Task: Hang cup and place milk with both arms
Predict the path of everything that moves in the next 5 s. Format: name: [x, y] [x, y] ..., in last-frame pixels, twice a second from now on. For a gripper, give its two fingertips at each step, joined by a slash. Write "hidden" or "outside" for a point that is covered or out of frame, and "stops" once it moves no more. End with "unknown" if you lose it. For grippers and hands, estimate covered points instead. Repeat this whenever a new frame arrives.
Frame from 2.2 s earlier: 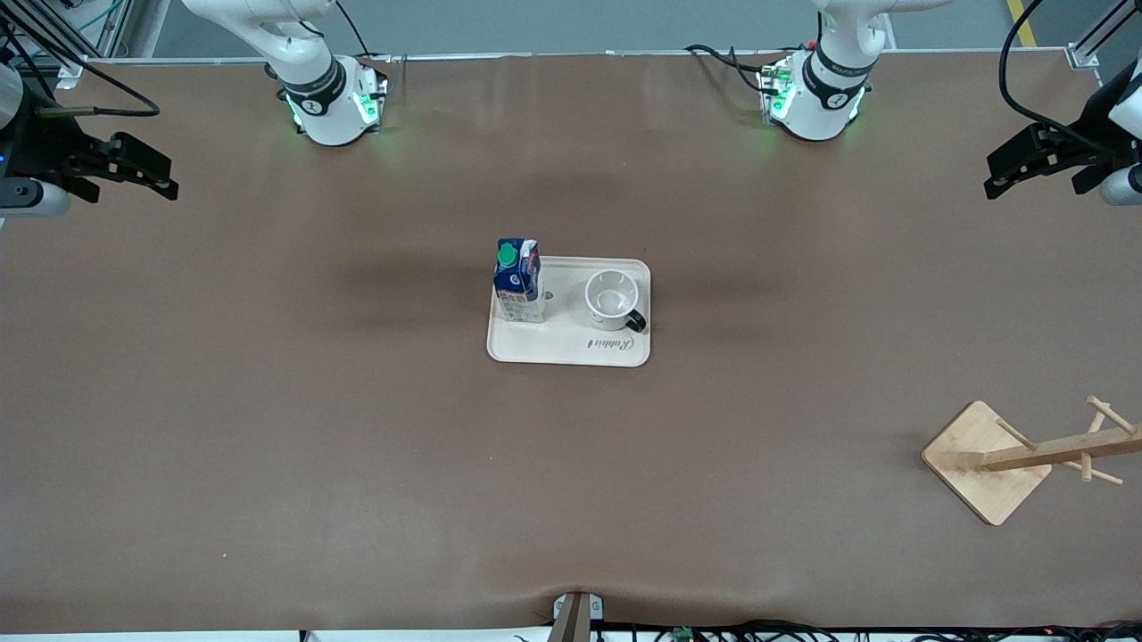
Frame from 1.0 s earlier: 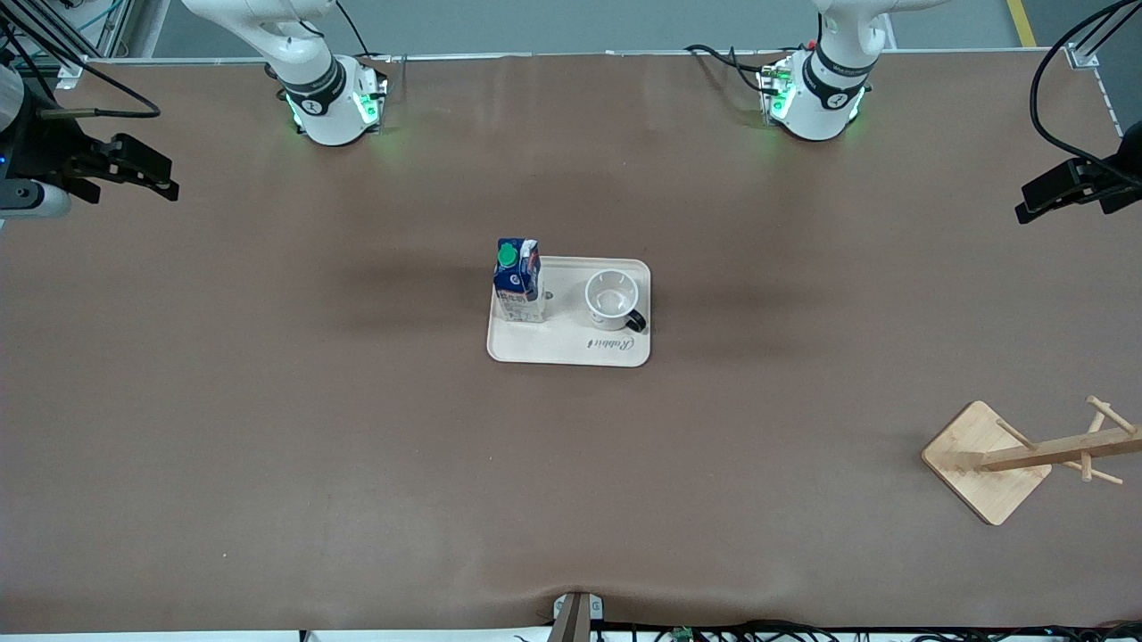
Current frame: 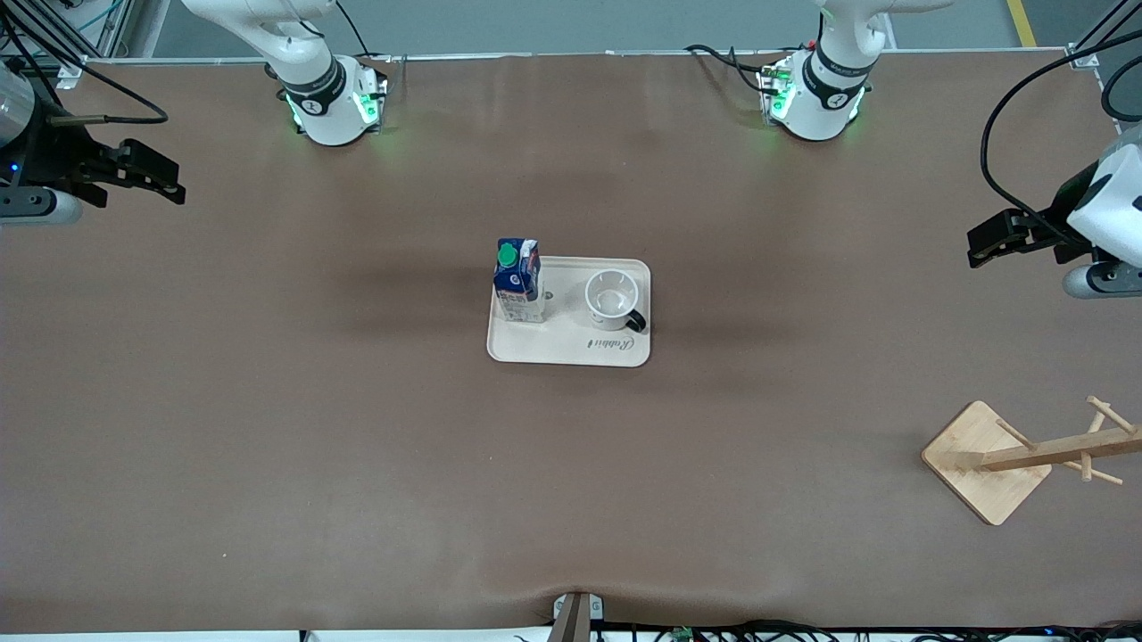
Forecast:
white smiley mug: [612, 300] [612, 300] [612, 300] [612, 300] [612, 300] [612, 300] [602, 301] [636, 299] [723, 299] [831, 313] [925, 321]
robot's left gripper: [972, 263]/[1049, 259] [945, 263]/[1028, 257] [769, 275]/[832, 262] [652, 278]/[703, 260] [610, 282]/[644, 265] [609, 284]/[630, 272] [615, 287]/[618, 285] [641, 280]/[644, 277] [755, 288]/[759, 286] [861, 299]/[865, 297] [951, 312]/[956, 311]
robot's right gripper: [109, 200]/[181, 197] [109, 201]/[181, 198] [110, 204]/[182, 201] [123, 215]/[192, 212] [152, 228]/[217, 226] [164, 228]/[227, 225] [214, 262]/[278, 252] [318, 285]/[374, 278] [425, 275]/[479, 273] [478, 260]/[529, 261] [487, 259]/[537, 263]

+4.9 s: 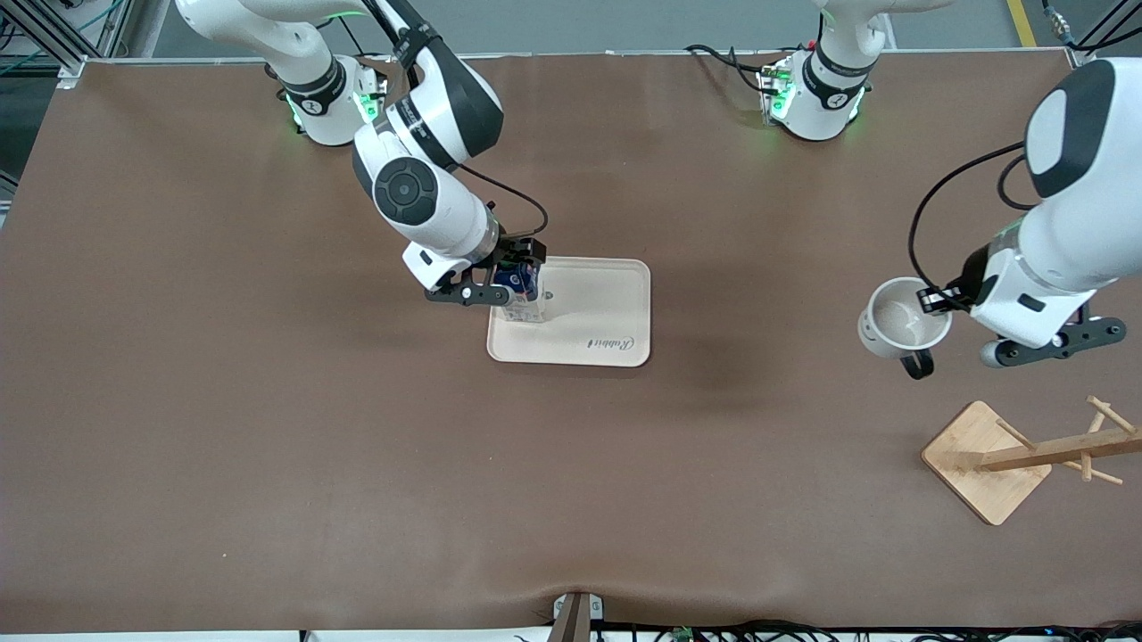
white smiley mug: [903, 321] [989, 324] [1035, 341] [1059, 351] [1079, 361] [1079, 374] [1071, 393] [1067, 406] [1068, 411] [1069, 416] [1068, 420]
blue and white milk carton: [519, 280] [516, 281] [471, 291] [367, 322] [277, 323] [238, 326] stops
robot's left gripper: [933, 310]/[937, 309] [1026, 315]/[1031, 315] [1068, 337]/[1073, 338] [1102, 348]/[1108, 349] [1116, 359]/[1121, 360] [1123, 366]/[1128, 367] [1117, 381]/[1123, 381] [1088, 383]/[1128, 389] [1039, 350]/[1107, 356] [1013, 318]/[1081, 316] [1006, 303]/[1074, 297]
robot's right gripper: [483, 259]/[533, 261] [509, 256]/[539, 260] [454, 264]/[480, 270] [338, 299]/[365, 303] [227, 303]/[254, 306] [205, 309]/[231, 312] [203, 304]/[245, 308] [194, 306]/[245, 308] [137, 317]/[199, 313] [94, 294]/[165, 286] [86, 195]/[160, 186]

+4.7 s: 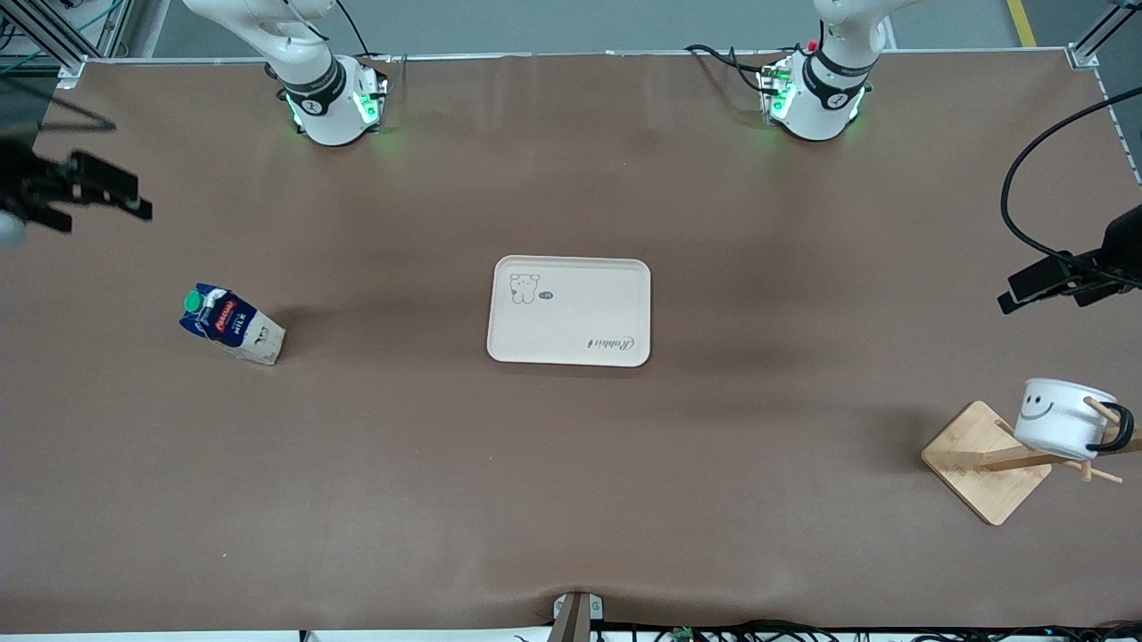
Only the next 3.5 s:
robot's left gripper: [1003, 308]/[1070, 302] [1003, 285]/[1074, 279] [986, 225]/[1060, 220] [983, 210]/[1056, 204] [982, 207]/[1055, 202] [970, 202]/[1045, 199] stops
robot's right gripper: [75, 225]/[150, 214] [105, 190]/[177, 182] stops

